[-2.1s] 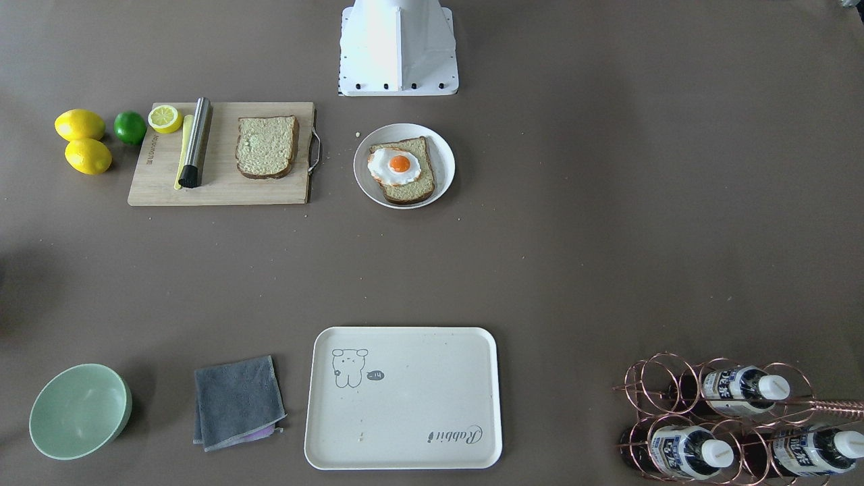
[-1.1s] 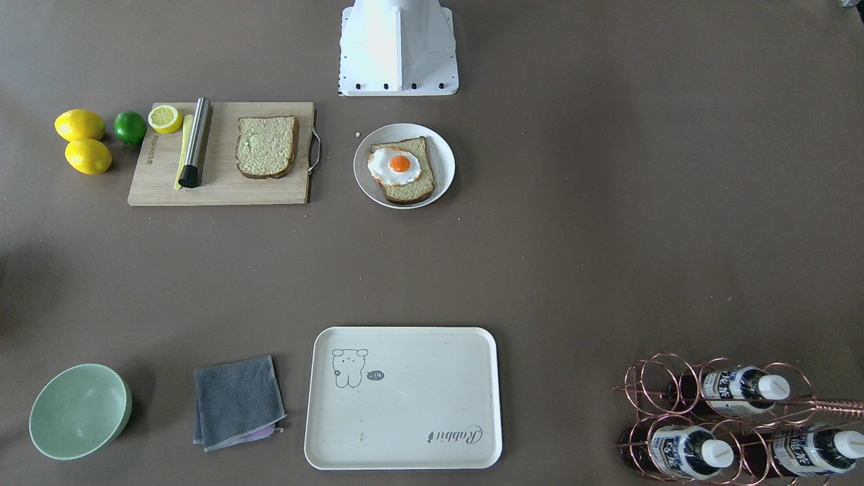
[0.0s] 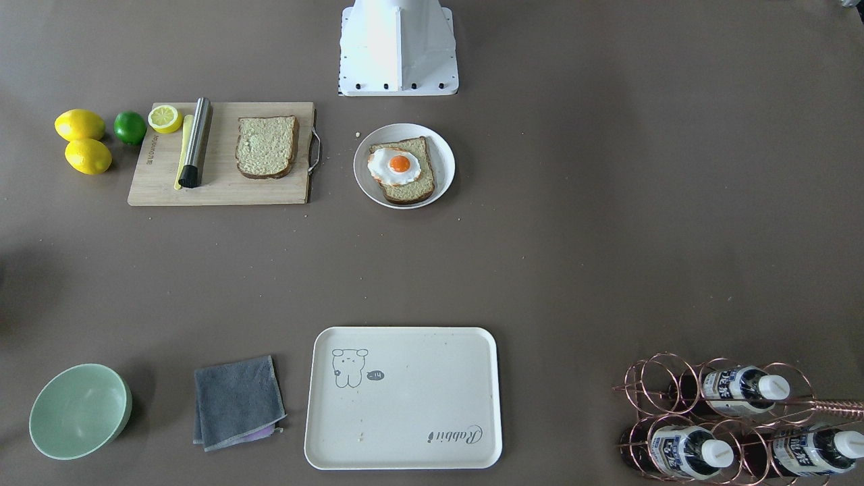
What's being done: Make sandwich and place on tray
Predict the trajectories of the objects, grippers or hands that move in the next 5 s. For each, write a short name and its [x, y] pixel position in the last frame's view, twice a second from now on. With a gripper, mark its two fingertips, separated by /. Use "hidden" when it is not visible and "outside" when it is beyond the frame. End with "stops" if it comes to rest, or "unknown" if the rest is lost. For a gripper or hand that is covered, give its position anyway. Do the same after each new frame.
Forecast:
left gripper: outside outside outside outside outside outside [184, 114]/[189, 137] [237, 120]/[238, 143] [249, 129]/[249, 148] [250, 139]/[249, 152] [251, 148]/[250, 155]

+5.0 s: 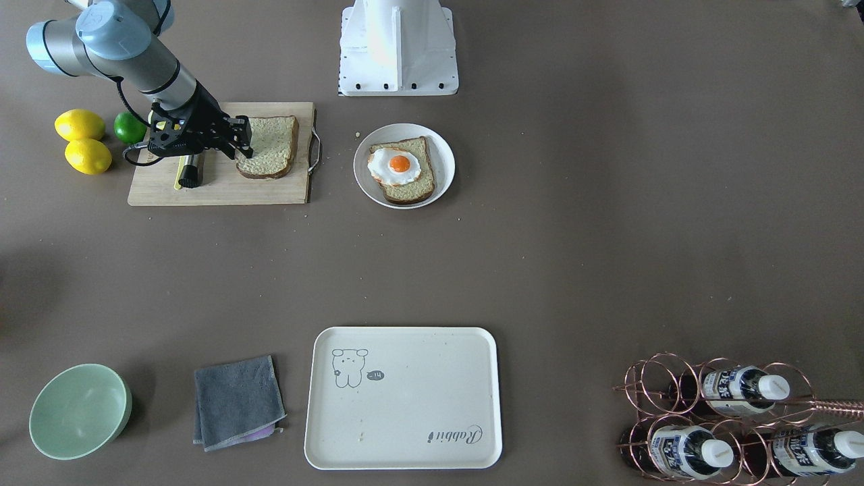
plain bread slice: [266, 146] [272, 142] [279, 138] [315, 141] [356, 145] [396, 149] [404, 153] [407, 157] stops
left gripper: [251, 149]/[250, 155] [253, 143]/[251, 149] [255, 137]/[252, 144] [292, 140]/[290, 147] [334, 145]/[331, 152] [376, 149]/[373, 156] [383, 155]/[381, 161] [386, 160]/[385, 167] [385, 163]/[384, 171] [365, 154]/[365, 171] [340, 146]/[341, 171]

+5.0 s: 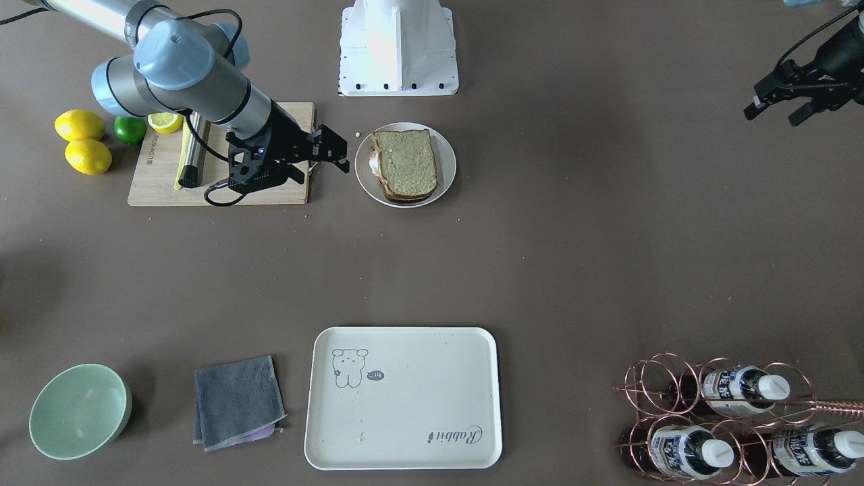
plain bread slice: [405, 163] [405, 163] [405, 163] [405, 163] [405, 163] [405, 163] [405, 163] [405, 163] [404, 170] [401, 198] [398, 241]
round white plate: [405, 165] [405, 165] [405, 165] [405, 165] [405, 165] [405, 165] [405, 165] [405, 165] [405, 172] [403, 199] [399, 241]
plain bread slice: [405, 169] [405, 169] [405, 169] [405, 169] [405, 169] [405, 169] [405, 169] [405, 169] [404, 176] [401, 203] [398, 244]
fried egg: [396, 166] [396, 166] [396, 166] [396, 166] [396, 166] [396, 166] [396, 166] [396, 166] [395, 173] [392, 200] [388, 241]
left gripper: [346, 146]/[347, 170] [260, 154]/[264, 180] [201, 156]/[207, 182] [87, 152]/[95, 179] [57, 143]/[66, 170] [42, 139]/[51, 166] stops
right gripper: [748, 116]/[792, 123] [637, 115]/[678, 125] [575, 119]/[616, 128] [462, 127]/[502, 134] [449, 134]/[488, 139] [443, 142]/[476, 145] [444, 150]/[465, 153] [445, 158]/[455, 160] [448, 164]/[454, 166] [450, 190]/[456, 192] [451, 231]/[457, 234]

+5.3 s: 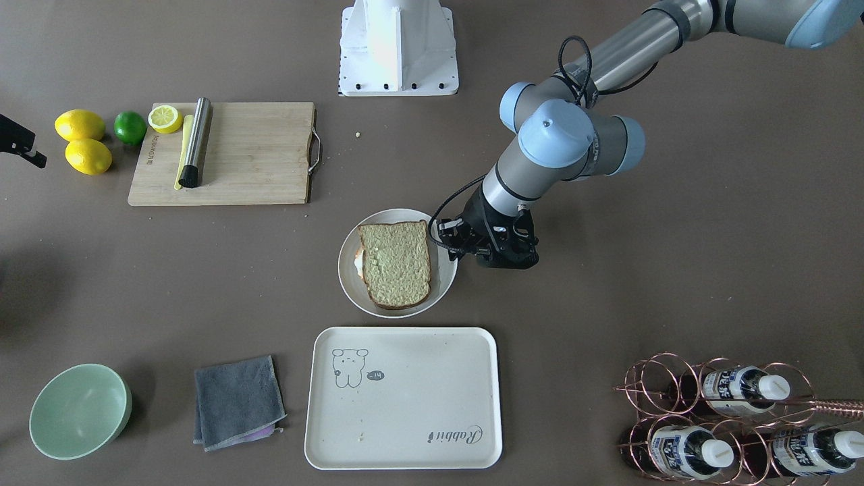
plain bread slice: [396, 263] [394, 315] [393, 366] [398, 394] [405, 404] stops
round white plate: [397, 263] [396, 313] [396, 363] [400, 390] [406, 401] stops
plain bread slice: [396, 266] [394, 316] [393, 367] [398, 394] [405, 404] stops
fried egg: [386, 263] [384, 314] [383, 364] [386, 392] [393, 402] stops
right gripper: [451, 254]/[458, 257] [451, 301]/[458, 305] [451, 349]/[458, 354] [453, 372]/[459, 377] [455, 377]/[463, 381] [457, 380]/[475, 390] [491, 359]/[526, 375] [525, 326]/[570, 340] [560, 287]/[612, 295] [658, 206]/[717, 216] outside

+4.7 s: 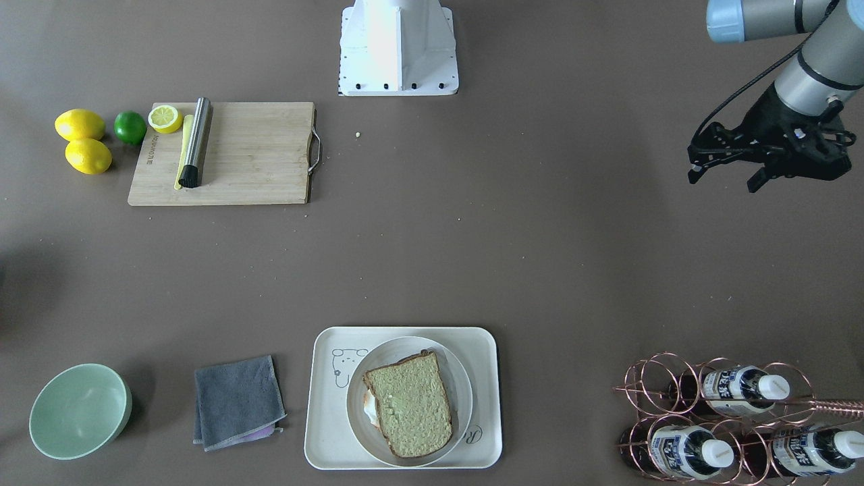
right gripper: [691, 180]/[752, 189] outside outside [855, 140]/[863, 149] [855, 137]/[863, 145] [856, 135]/[863, 143] outside outside outside outside outside

